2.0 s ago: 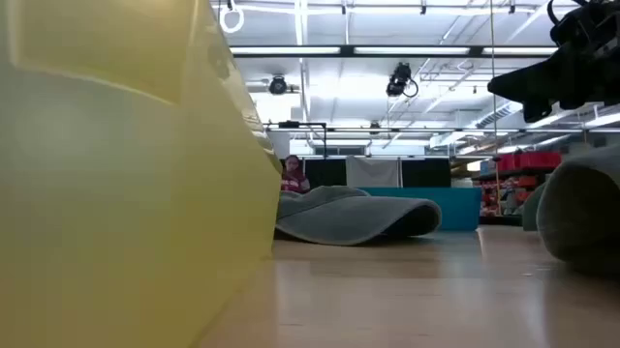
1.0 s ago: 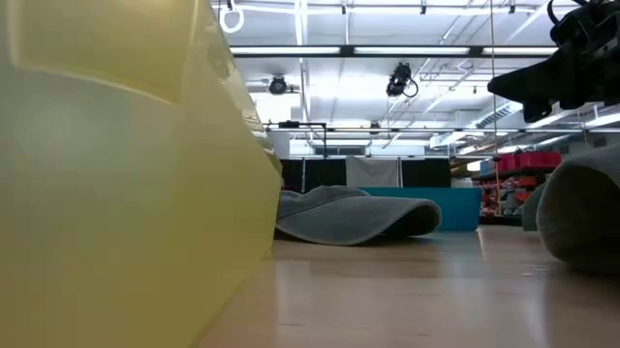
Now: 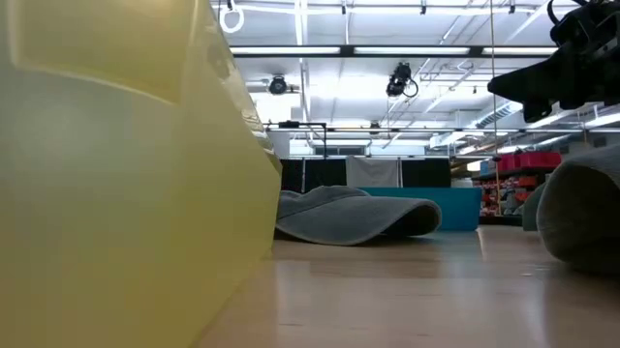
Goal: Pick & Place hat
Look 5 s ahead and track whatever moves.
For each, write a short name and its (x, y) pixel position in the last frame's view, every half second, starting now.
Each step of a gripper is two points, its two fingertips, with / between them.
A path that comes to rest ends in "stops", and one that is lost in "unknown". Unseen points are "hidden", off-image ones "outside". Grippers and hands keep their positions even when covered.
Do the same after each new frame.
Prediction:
robot's left gripper: (167, 109)/(168, 98) (167, 109)/(168, 98) (167, 109)/(168, 98) (168, 112)/(169, 102) (168, 109)/(169, 104) (168, 108)/(169, 100) (167, 109)/(170, 101) (167, 100)/(170, 90) (170, 44)/(166, 30) (218, 30)/(219, 19) (231, 30)/(233, 20)
robot's right gripper: (492, 83)/(488, 87) (492, 83)/(488, 87) (492, 83)/(488, 87) (492, 83)/(488, 87) (492, 83)/(488, 87) (492, 83)/(488, 87) (492, 83)/(488, 87) (491, 77)/(487, 80) (502, 17)/(498, 20) outside (519, 101)/(521, 111)

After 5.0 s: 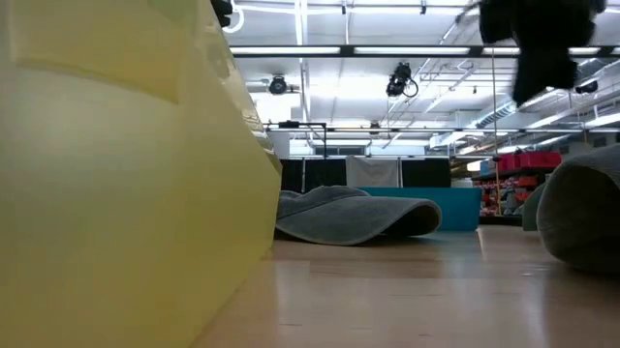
dark green cap: (564, 207) (559, 209) (544, 214) (472, 111) (439, 106) (423, 169) (407, 194) stops
robot's right gripper: (519, 101)/(521, 111) (611, 186)/outside (586, 222)/(587, 223) (471, 85)/(471, 86) (429, 60)/(429, 60) (395, 163)/(396, 163) (379, 178)/(381, 178) (354, 140)/(360, 142) (382, 135)/(387, 136) (365, 142)/(366, 142) (376, 188)/(376, 188)

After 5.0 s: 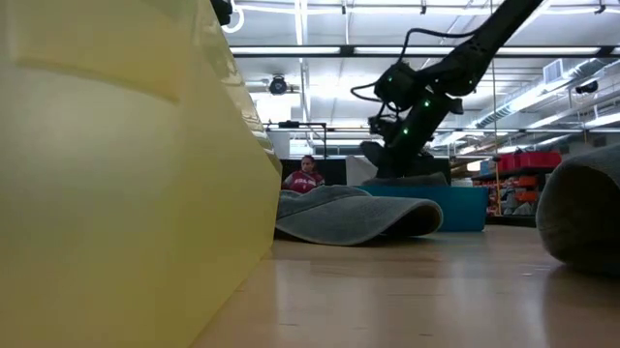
dark green cap: hidden hidden hidden hidden hidden hidden hidden hidden (279, 172) (281, 169) (289, 161)
robot's left gripper: (231, 28)/(233, 20) (231, 29)/(233, 21) (231, 30)/(233, 22) (218, 94)/(227, 88) (239, 145)/(250, 140) (238, 190)/(251, 187) (229, 211)/(238, 209) (255, 187)/(256, 187) (267, 143)/(267, 143) (277, 133)/(277, 133) (277, 133)/(279, 131)
robot's right gripper: (376, 188)/(376, 188) (417, 213)/(417, 213) (406, 155)/(407, 155) (359, 106)/(360, 106) (359, 105)/(360, 105) (360, 107)/(362, 108) (360, 107)/(362, 108) (354, 107)/(356, 107) (310, 119)/(312, 120) (280, 138)/(283, 134) (286, 144)/(287, 144)

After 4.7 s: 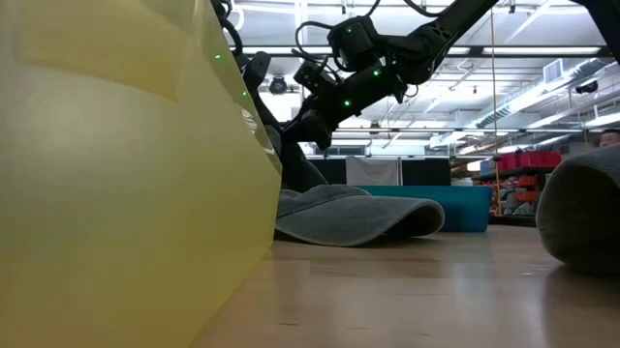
dark green cap: (282, 167) (293, 156) (331, 125) (401, 108) (434, 144) (423, 163) (415, 174) (410, 175) (401, 150) (420, 154) (437, 177)
blue plastic bin: (421, 209) (428, 209) (432, 209) (432, 209) (431, 209) (429, 209) (431, 209) (436, 209) stops
robot's left gripper: (278, 131)/(279, 131) (274, 137)/(279, 133) (272, 139)/(279, 135) (270, 142)/(277, 138) (273, 138)/(280, 133) (273, 138)/(279, 133) (273, 138)/(279, 133) (273, 138)/(279, 133) (272, 138)/(279, 133) (268, 141)/(275, 136) (268, 141)/(275, 137)
robot's right gripper: (279, 140)/(281, 136) (295, 149)/(295, 149) (319, 94)/(319, 94) (432, 82)/(432, 82) (409, 133)/(409, 133) (414, 168)/(413, 167) (404, 155)/(403, 155) (406, 157)/(405, 156) (389, 130)/(388, 129) (438, 140)/(438, 139) (430, 168)/(429, 168)

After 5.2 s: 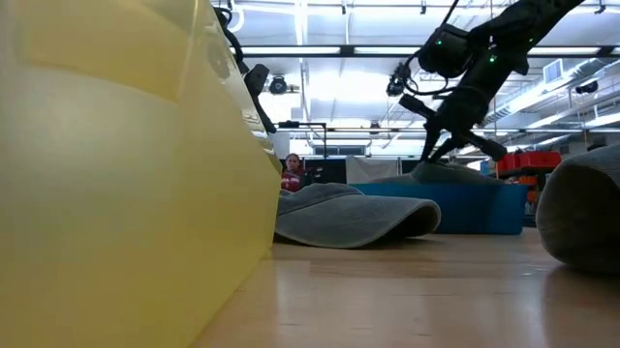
dark green cap: (437, 183) (432, 178) (429, 180) (426, 182) (424, 183) (424, 183) (424, 183) (423, 181) (430, 181) (432, 192) (416, 192)
grey cap: (342, 216) (342, 216) (340, 216) (338, 216) (336, 216) (336, 216) (336, 216) (336, 216) (332, 216) stops
blue plastic bin: (437, 209) (437, 209) (433, 208) (429, 208) (427, 208) (427, 208) (427, 208) (428, 208) (431, 209) (425, 209) (410, 209)
robot's right gripper: (421, 171)/(420, 170) (419, 152)/(414, 147) (399, 142)/(399, 141) (409, 210)/(408, 210) (393, 135)/(393, 135) (423, 159)/(417, 155) (423, 168)/(413, 161) (424, 186)/(421, 184) (427, 166)/(426, 165) (428, 196)/(427, 195) (413, 181)/(408, 174)

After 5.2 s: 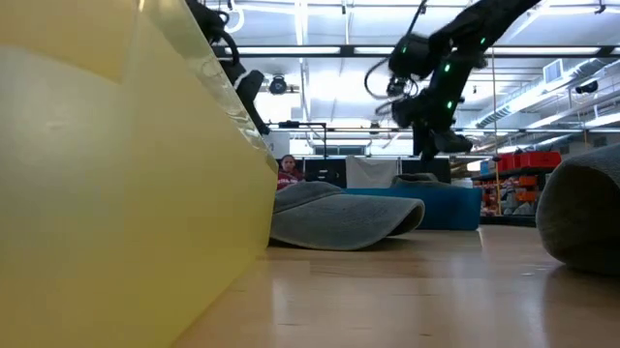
grey cap: (327, 217) (327, 217) (327, 217) (327, 217) (327, 210) (327, 177) (327, 149) (327, 143) (327, 136) (314, 128) (305, 124)
robot's left gripper: (262, 141)/(269, 138) (258, 95)/(263, 89) (252, 99)/(256, 93) (235, 29)/(234, 17) (207, 14)/outside (209, 17)/outside (256, 20)/(254, 4) (291, 85)/(293, 73) (305, 124)/(305, 116) (304, 127)/(304, 127) (237, 42)/(237, 42)
robot's right gripper: (421, 164)/(415, 156) (388, 87)/(379, 89) (344, 151)/(326, 149) (324, 152)/(312, 145) (320, 177)/(306, 171) (328, 199)/(325, 197) (327, 115)/(327, 115) (324, 107)/(323, 106) (323, 104)/(322, 104) (327, 112)/(325, 111) (372, 79)/(364, 81)

